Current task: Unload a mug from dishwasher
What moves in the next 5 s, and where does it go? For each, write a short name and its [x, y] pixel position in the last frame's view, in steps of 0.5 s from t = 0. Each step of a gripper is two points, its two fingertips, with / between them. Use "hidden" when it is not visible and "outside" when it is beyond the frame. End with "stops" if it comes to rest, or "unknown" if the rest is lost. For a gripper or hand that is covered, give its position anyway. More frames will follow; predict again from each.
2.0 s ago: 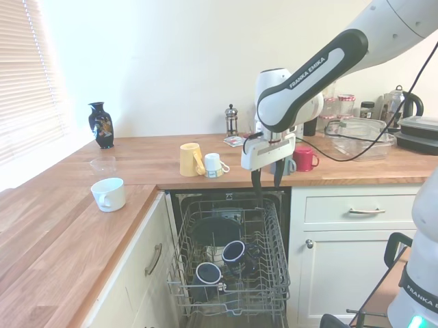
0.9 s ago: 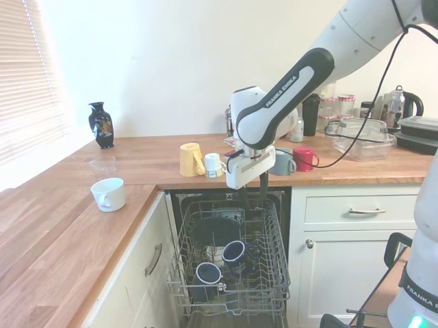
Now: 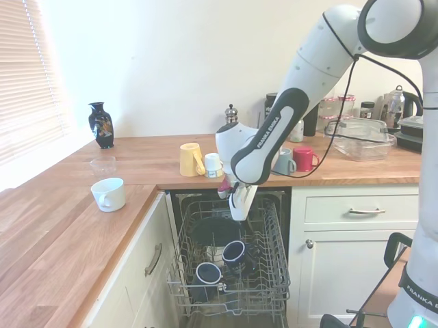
dark blue mug with lettering: [240, 259] [240, 259] [240, 259] [240, 259] [238, 260] [236, 261] [234, 261] [232, 262] [230, 261] [226, 257] [224, 251]
robot gripper: [250, 236]/[254, 221] [255, 249]/[255, 232] [253, 259]/[250, 243] [254, 268]/[249, 252] [254, 279]/[249, 262] [252, 280]/[248, 267] [249, 277]/[247, 271] [247, 275]/[246, 272] [244, 274]/[243, 270] [239, 268]/[239, 265] [232, 253]/[231, 250]

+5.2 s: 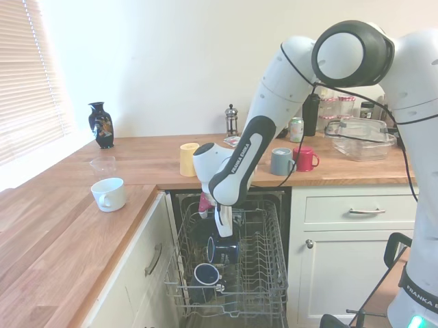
dark blue mug with lettering: [224, 249] [227, 238] [230, 221] [213, 211] [210, 201] [217, 189] [242, 177] [257, 170] [258, 164] [257, 160] [253, 159]
robot gripper: [229, 247]/[228, 244] [227, 236]/[227, 233] [225, 216]/[225, 213] [211, 200]/[212, 197] [209, 189]/[211, 187] [216, 177]/[218, 176] [241, 165]/[244, 164] [255, 159]/[257, 157] [256, 153]/[259, 151] [255, 149]/[258, 147] [250, 147]/[254, 146]

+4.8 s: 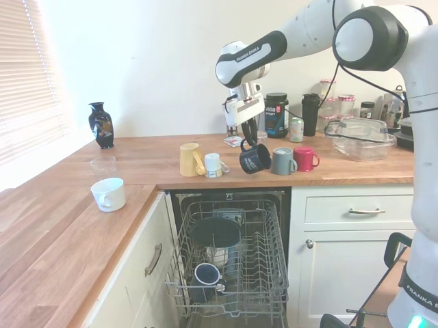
dark blue mug with lettering: [255, 158] [251, 161] [251, 160] [249, 162] stops
robot gripper: [252, 146]/[255, 145] [248, 149]/[251, 148] [245, 148]/[248, 147] [237, 153]/[241, 151] [233, 157]/[237, 154] [236, 159]/[241, 155] [235, 157]/[240, 153] [231, 151]/[239, 147] [225, 145]/[237, 140] [220, 139]/[234, 133] [221, 154]/[235, 147]

